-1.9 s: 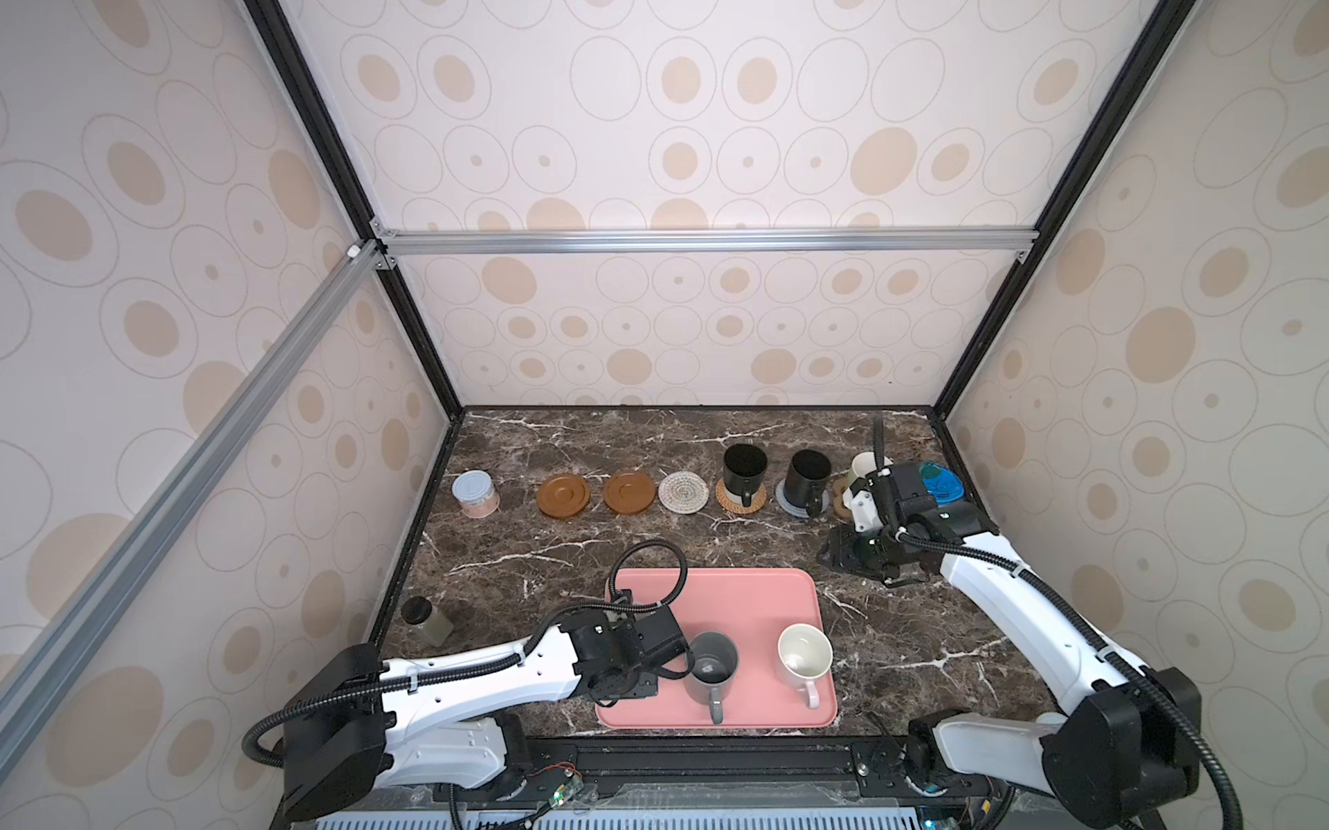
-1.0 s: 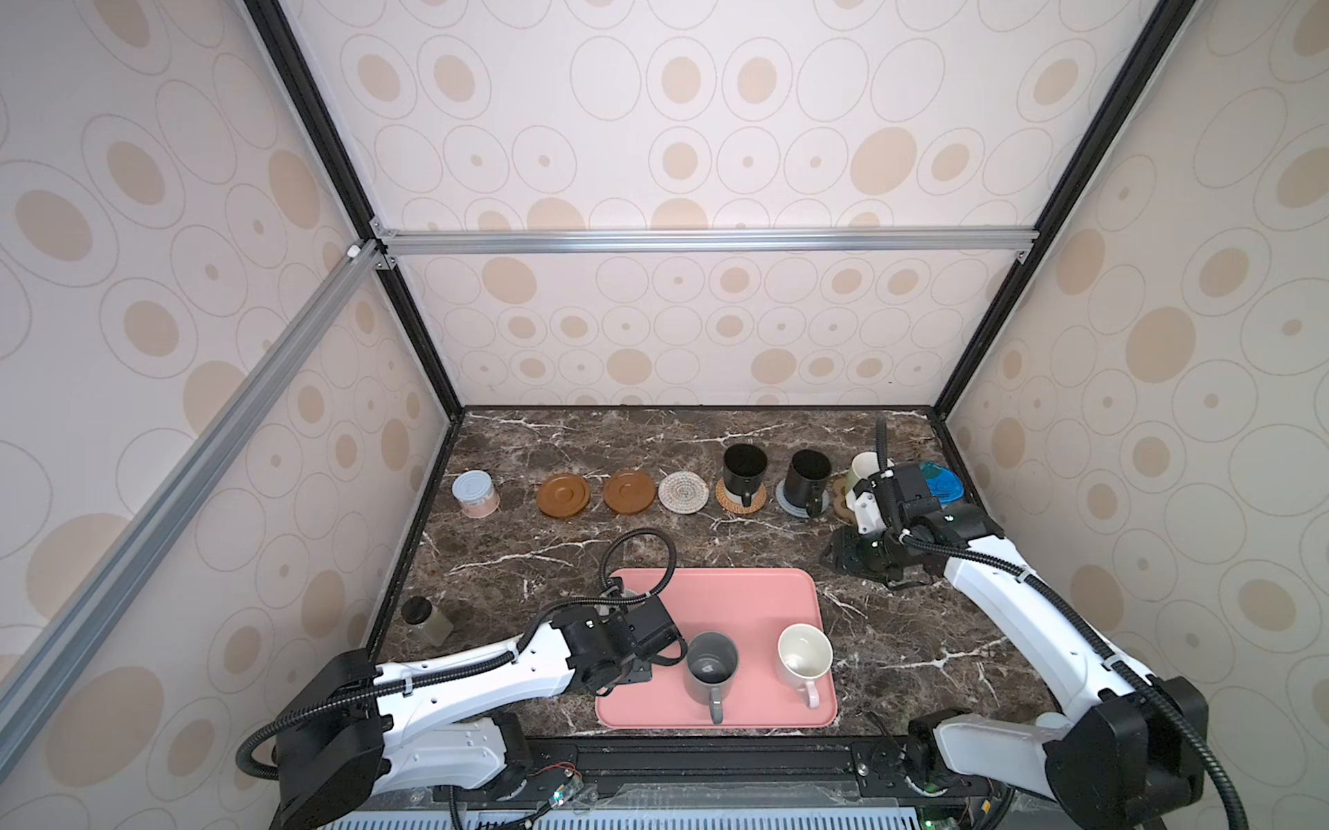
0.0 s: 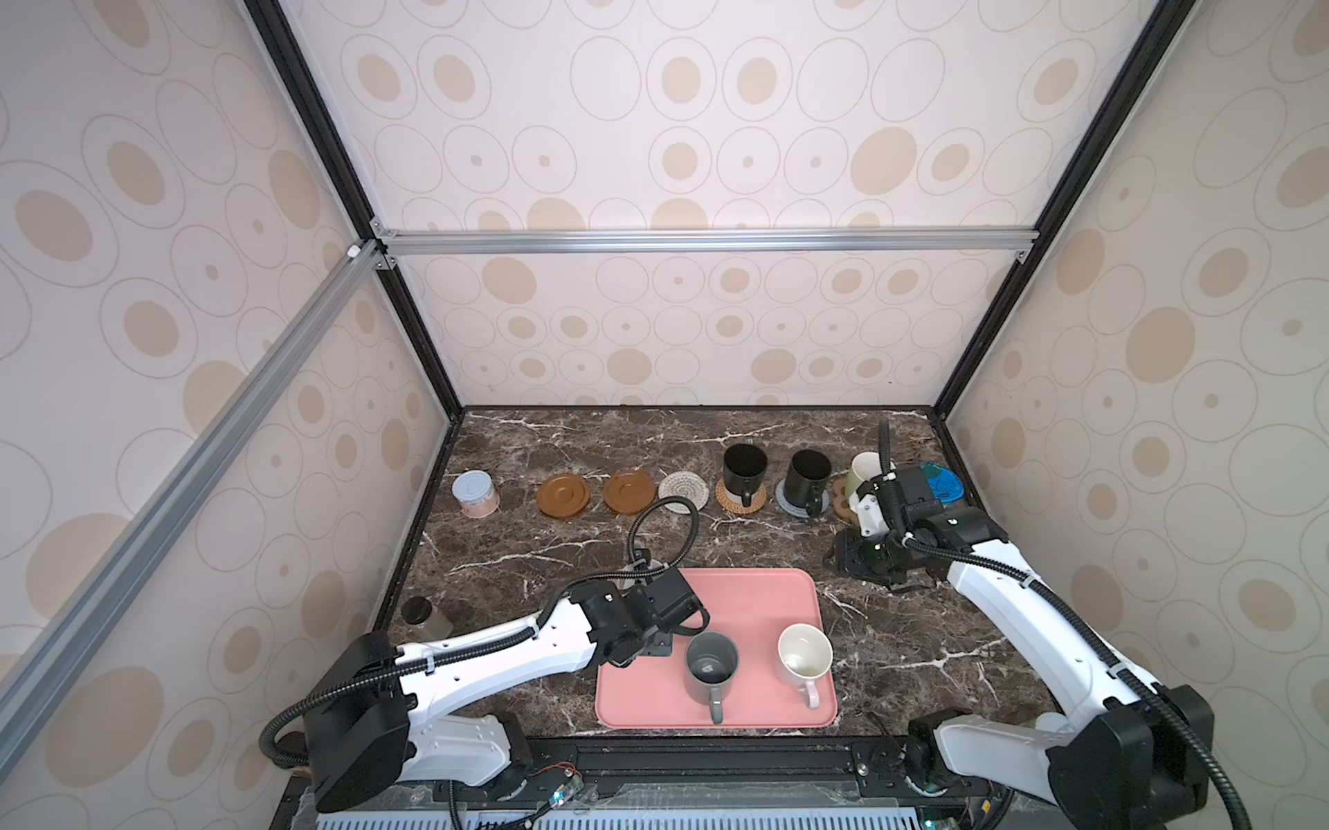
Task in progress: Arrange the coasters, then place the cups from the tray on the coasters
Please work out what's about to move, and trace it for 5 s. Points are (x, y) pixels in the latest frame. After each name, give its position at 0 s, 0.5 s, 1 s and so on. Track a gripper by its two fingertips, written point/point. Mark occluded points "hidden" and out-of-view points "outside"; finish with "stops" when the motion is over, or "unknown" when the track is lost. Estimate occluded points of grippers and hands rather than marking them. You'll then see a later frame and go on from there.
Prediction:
robot's left gripper: (640, 628)/(648, 628) (646, 583)/(653, 583) (662, 533)/(669, 533) (670, 502)/(677, 502) (676, 493)/(682, 493) (677, 496)/(684, 496) (678, 496)/(684, 496) (677, 501)/(683, 501) (676, 497)/(690, 497) stops

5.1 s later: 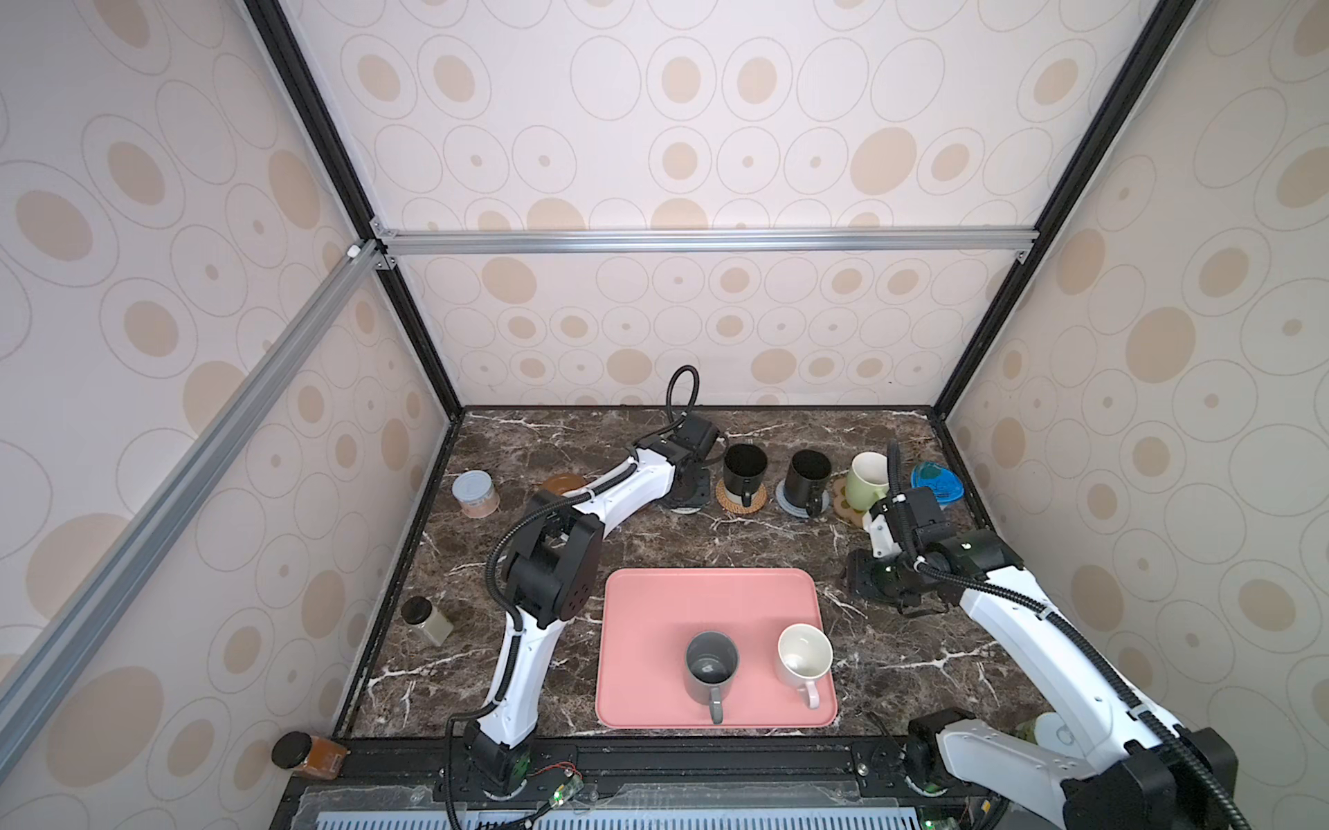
robot's left gripper: (681, 499)/(697, 498) (684, 495)/(700, 495) (683, 498)/(700, 497) (674, 496)/(699, 495) (674, 505)/(704, 505) (677, 545)/(712, 548) (685, 630)/(728, 639) (685, 702)/(729, 711) (692, 709)/(733, 716) (689, 696)/(719, 699) (688, 678)/(708, 680)

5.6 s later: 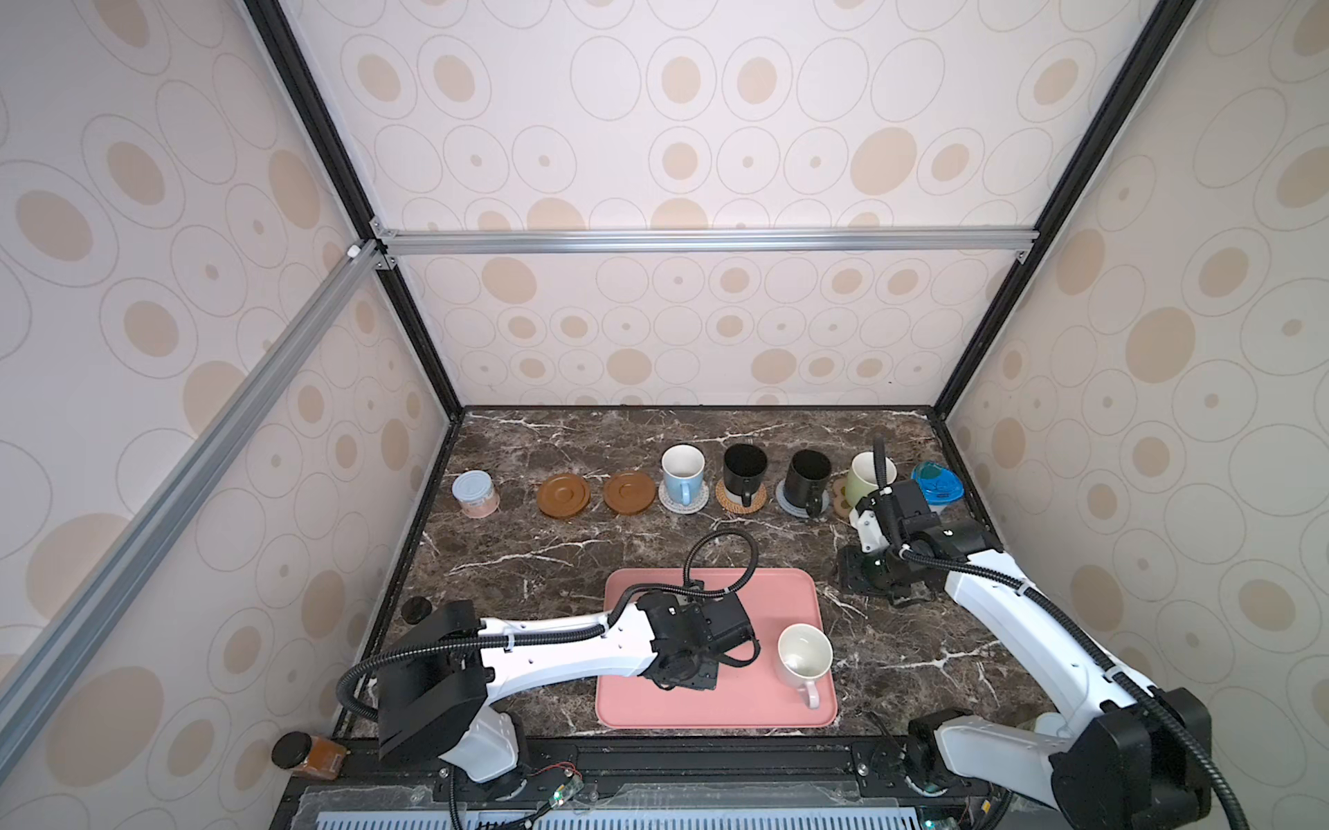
robot's left gripper: (680, 667)/(696, 669) (685, 659)/(694, 661) (682, 653)/(690, 654) (671, 637)/(679, 637) (648, 617)/(656, 617) (629, 583)/(637, 582) (611, 540)/(619, 540) (613, 503)/(620, 503) (620, 495)/(627, 495) stops

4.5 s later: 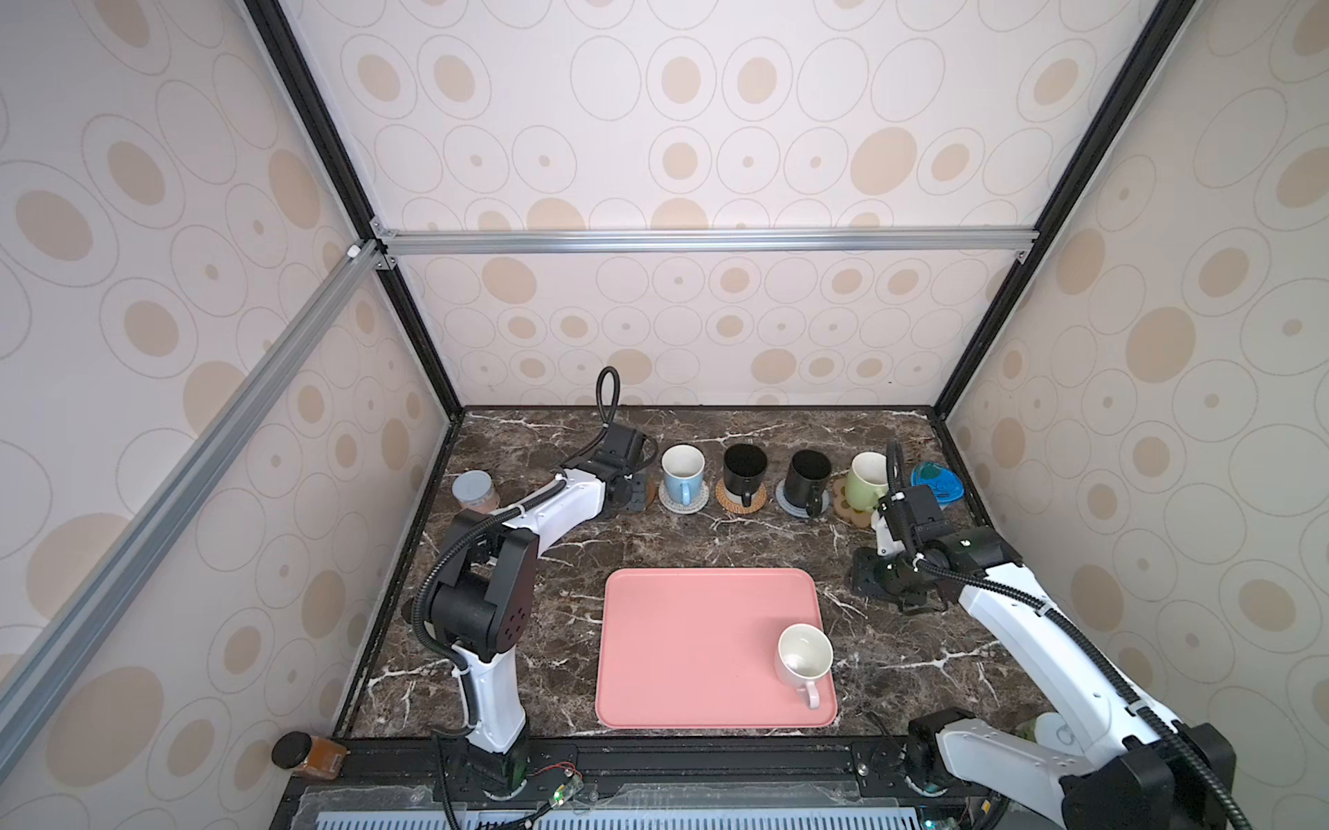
robot's left gripper: (620, 494)/(627, 494) (621, 493)/(628, 493) (622, 494)/(628, 494) (621, 488)/(633, 488) (615, 491)/(631, 491) (612, 489)/(628, 489) (609, 484)/(630, 483) (628, 483)/(652, 483) (676, 516)/(703, 517) (730, 582)/(760, 587) (773, 647)/(807, 659)
robot's right gripper: (844, 579)/(869, 585) (845, 578)/(870, 585) (845, 578)/(870, 585) (845, 578)/(870, 585) (845, 578)/(870, 585) (845, 577)/(870, 585) (848, 577)/(873, 584) (852, 575)/(879, 582) (861, 566)/(888, 574) (856, 560)/(882, 568) (860, 554)/(885, 563)

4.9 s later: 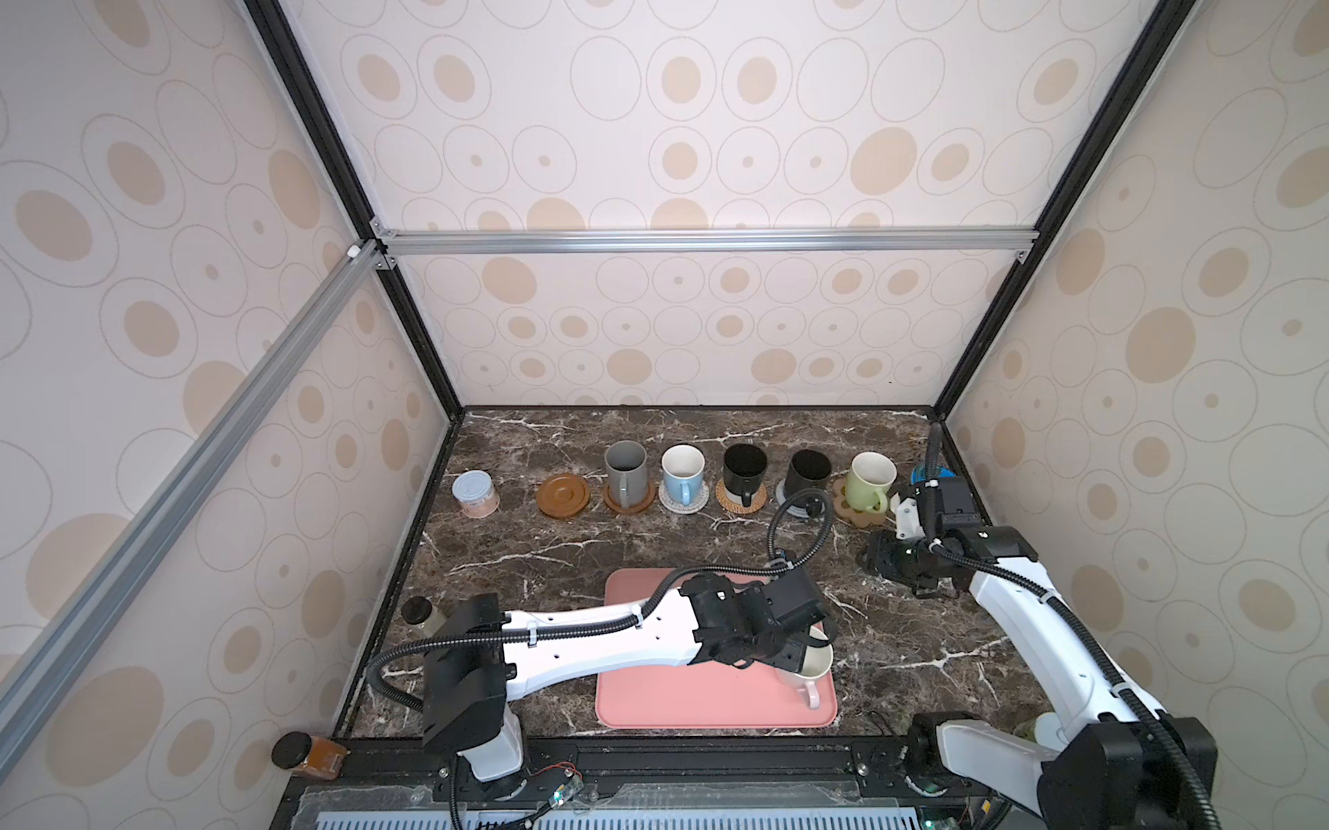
cream white mug: (804, 660) hidden hidden hidden hidden hidden hidden hidden hidden (691, 601) (646, 573)
robot's left gripper: (768, 636)/(803, 647) (789, 686)/(828, 701) (787, 697)/(829, 713) (775, 690)/(816, 704) (760, 688)/(799, 701) (779, 685)/(803, 695) (785, 686)/(796, 690) (775, 680)/(784, 683) (732, 664)/(741, 666) (685, 633)/(694, 634) (642, 598)/(651, 597)

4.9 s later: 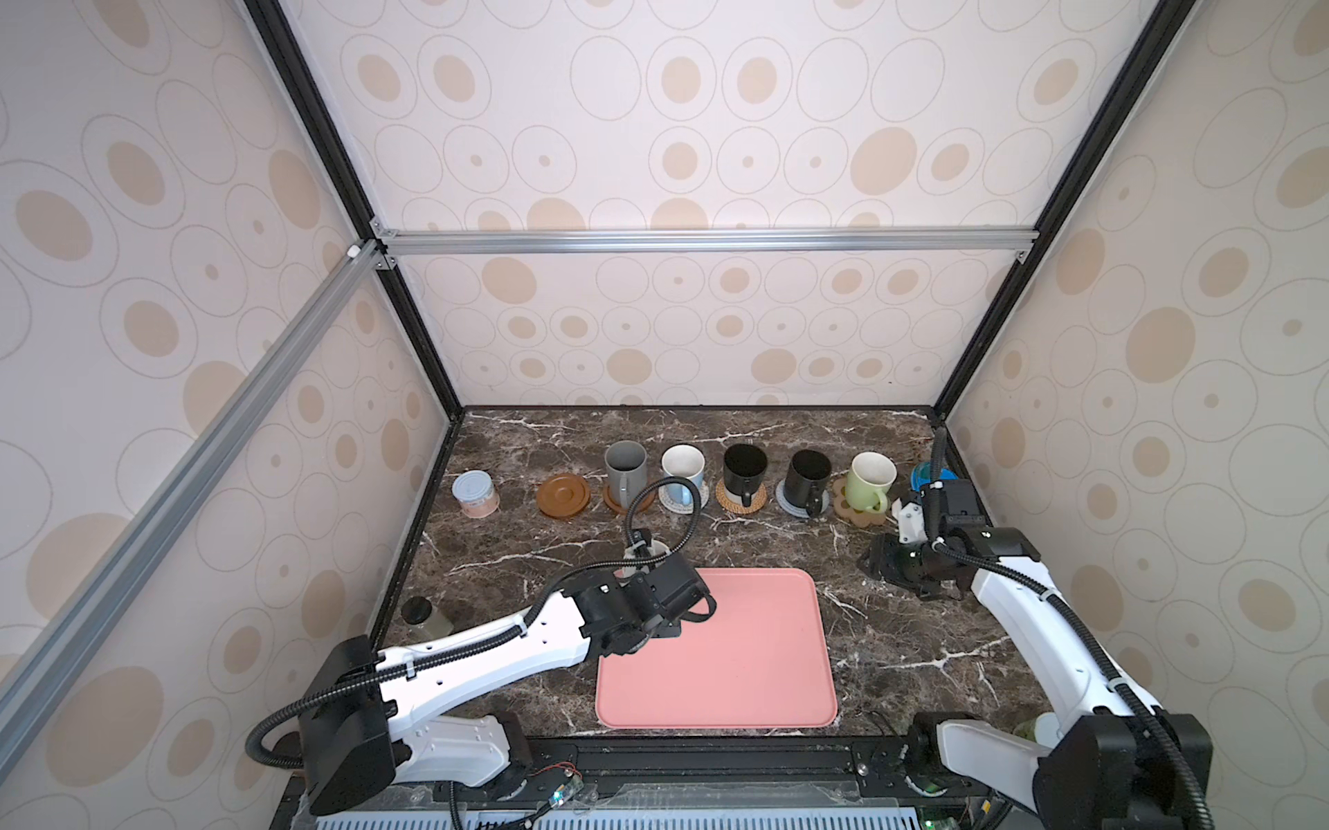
cream white mug: (646, 573) hidden hidden (563, 496) (556, 486) stops
robot's left gripper: (649, 606)/(658, 605) (615, 577)/(624, 577) (582, 551)/(591, 550) (560, 525)/(568, 524) (555, 515)/(563, 515) (551, 499)/(559, 499) stops

